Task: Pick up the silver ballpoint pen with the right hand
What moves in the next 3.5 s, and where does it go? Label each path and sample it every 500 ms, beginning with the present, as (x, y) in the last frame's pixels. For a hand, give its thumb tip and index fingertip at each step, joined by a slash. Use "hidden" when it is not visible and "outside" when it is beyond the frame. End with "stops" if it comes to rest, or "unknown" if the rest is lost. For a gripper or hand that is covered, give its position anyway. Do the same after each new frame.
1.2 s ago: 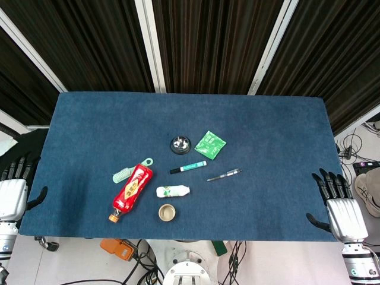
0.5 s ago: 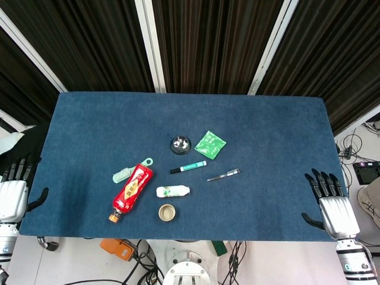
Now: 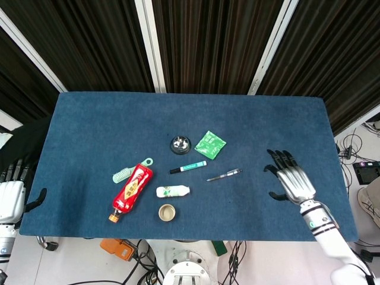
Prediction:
silver ballpoint pen: (224, 175) (224, 175) (224, 175) (225, 175) (226, 176) (226, 173) (229, 155) (233, 134)
right robot hand: (270, 193)/(264, 170) (233, 182)/(228, 167) (231, 182)/(227, 172) (229, 179)/(227, 174) (229, 179)/(227, 175) (229, 176)/(227, 171) (233, 158)/(232, 153) (237, 137)/(237, 132)

